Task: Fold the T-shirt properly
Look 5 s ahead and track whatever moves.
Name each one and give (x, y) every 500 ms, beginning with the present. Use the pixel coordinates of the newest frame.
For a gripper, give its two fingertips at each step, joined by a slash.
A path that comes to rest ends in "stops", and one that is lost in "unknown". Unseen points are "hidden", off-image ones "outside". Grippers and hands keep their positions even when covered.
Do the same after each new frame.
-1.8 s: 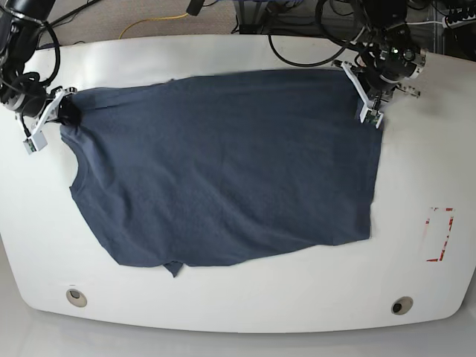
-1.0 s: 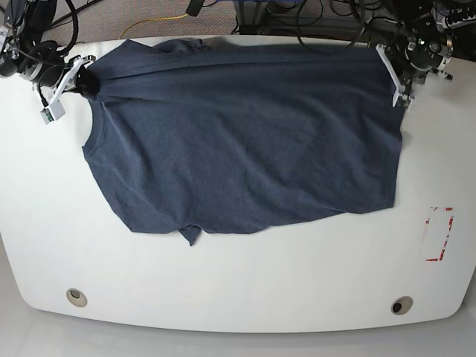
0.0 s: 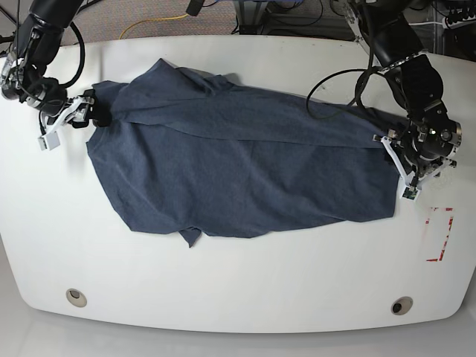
robot's left gripper: (411, 176)/(393, 170) (431, 190)/(404, 181) (411, 167)/(388, 159) (408, 159)/(390, 154) (408, 159)/(390, 154) (407, 159)/(390, 154) (408, 159)/(391, 154) (427, 178)/(401, 169) (426, 161)/(397, 153) (421, 145)/(394, 139) (402, 141)/(400, 141)
robot's right gripper: (106, 127)/(88, 128) (118, 82)/(97, 85) (157, 77)/(135, 80) (173, 79)/(156, 82) (165, 84)/(165, 85) (131, 127)/(130, 127) (119, 150)/(105, 153) (112, 105)/(85, 113) (116, 100)/(101, 103) (113, 101)/(103, 102) (106, 102)/(104, 103)

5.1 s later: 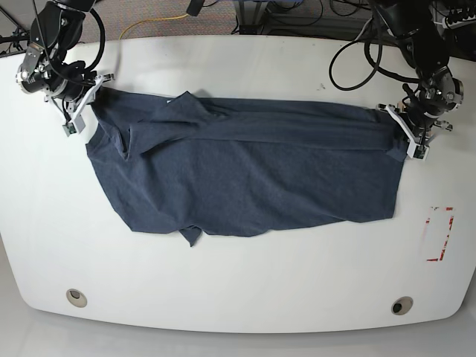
dark blue T-shirt: (241, 164) (246, 128) (248, 120) stops
robot's left gripper: (404, 136)/(403, 136) (418, 99)/(417, 99) (434, 95)/(413, 86) (437, 107)/(414, 97) (438, 110)/(415, 102) (438, 109)/(415, 100) (437, 107)/(414, 99) (437, 107)/(413, 99) (437, 107)/(413, 98) (436, 107)/(413, 98) (439, 122)/(415, 114)
robot's right gripper: (101, 104)/(99, 105) (92, 85)/(89, 86) (100, 69)/(85, 74) (100, 76)/(76, 83) (150, 109)/(127, 124) (170, 101)/(155, 114) (166, 102)/(163, 104) (165, 128)/(165, 128) (161, 155)/(161, 156) (162, 161)/(149, 170) (128, 187)/(107, 190)

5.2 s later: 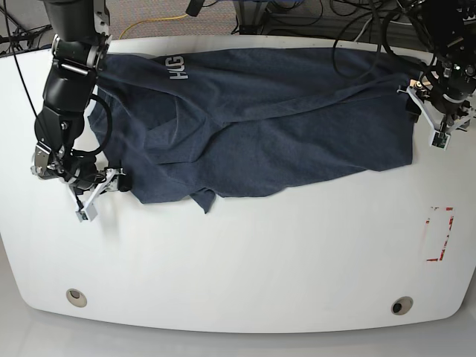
dark blue T-shirt: (249, 120) (250, 120) (251, 120) (251, 121) (250, 124) (246, 125) (248, 115) (253, 104) (256, 101) stops
robot's left gripper: (441, 134)/(417, 127) (454, 163)/(422, 158) (441, 178)/(406, 180) (412, 176)/(387, 178) (411, 191)/(410, 191) (414, 171)/(413, 171) (413, 161)/(412, 161) (415, 145)/(414, 145) (424, 176)/(397, 169) (412, 171)/(388, 169) (397, 167)/(396, 167)
robot's right gripper: (128, 190)/(108, 192) (154, 192)/(139, 193) (158, 190)/(152, 190) (152, 186)/(151, 186) (144, 194)/(143, 194) (116, 175)/(116, 176) (114, 146)/(114, 146) (120, 111)/(119, 111) stops

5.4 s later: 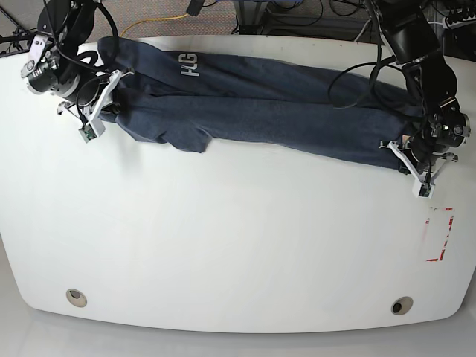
dark blue T-shirt: (257, 103) (258, 103) (258, 103) (258, 103) (259, 104) (260, 106) (262, 103) (262, 96) (262, 91) (260, 88) (259, 87)
robot's left gripper: (406, 178)/(405, 178) (411, 172)/(396, 170) (407, 182)/(392, 181) (405, 178)/(396, 177) (401, 180)/(399, 180) (409, 189)/(408, 189) (421, 175)/(419, 174) (446, 155)/(445, 155) (444, 168)/(443, 168) (436, 176)/(435, 175) (443, 167)/(423, 157)
robot's right gripper: (123, 112)/(122, 112) (125, 112)/(125, 112) (125, 111)/(125, 111) (125, 111)/(125, 111) (126, 111)/(125, 111) (128, 110)/(127, 111) (126, 111)/(125, 112) (114, 112)/(114, 113) (124, 78)/(124, 78) (125, 64)/(125, 64) (116, 57)/(93, 64)

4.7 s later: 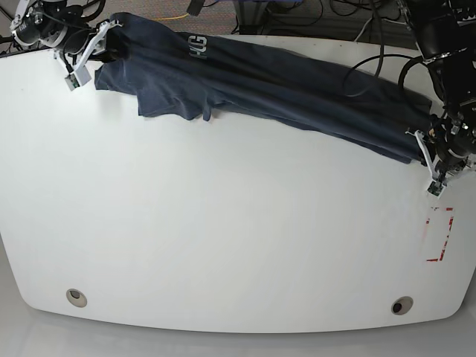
dark blue T-shirt: (259, 87) (259, 87) (259, 89) (256, 101) (252, 116) (248, 127) (249, 126) (251, 126) (251, 125) (246, 123) (242, 124)
robot's left gripper: (436, 174)/(427, 170) (451, 180)/(429, 170) (420, 135)/(405, 129) (416, 129)/(403, 124) (411, 109)/(396, 105) (410, 106)/(396, 102) (410, 105)/(396, 101) (410, 105)/(396, 101) (411, 106)/(396, 102) (405, 108)/(391, 103) (395, 125)/(380, 120)
robot's right gripper: (122, 57)/(114, 60) (113, 70)/(90, 76) (151, 79)/(141, 83) (145, 96)/(140, 97) (131, 151)/(126, 152) (123, 173)/(104, 180) (153, 191)/(134, 197) (162, 190)/(158, 192) (122, 191)/(120, 192) (121, 153)/(120, 154) (113, 145)/(86, 152)

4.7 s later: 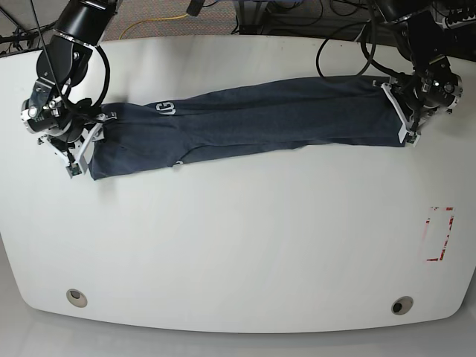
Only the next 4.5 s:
dark blue T-shirt: (245, 123) (239, 125) (242, 125) (242, 125) (242, 126) (229, 127) (207, 130) (198, 131) stops
robot's left gripper: (406, 112)/(391, 107) (393, 134)/(366, 126) (420, 135)/(397, 133) (413, 121)/(393, 122) (388, 124)/(383, 123) (374, 145)/(370, 144) (281, 150)/(278, 148) (269, 147)/(266, 144) (243, 145)/(241, 143) (224, 158)/(214, 143)
robot's right gripper: (106, 145)/(94, 149) (128, 137)/(101, 143) (149, 132)/(138, 134) (145, 131)/(135, 132) (144, 129)/(135, 130) (140, 127)/(140, 127) stops

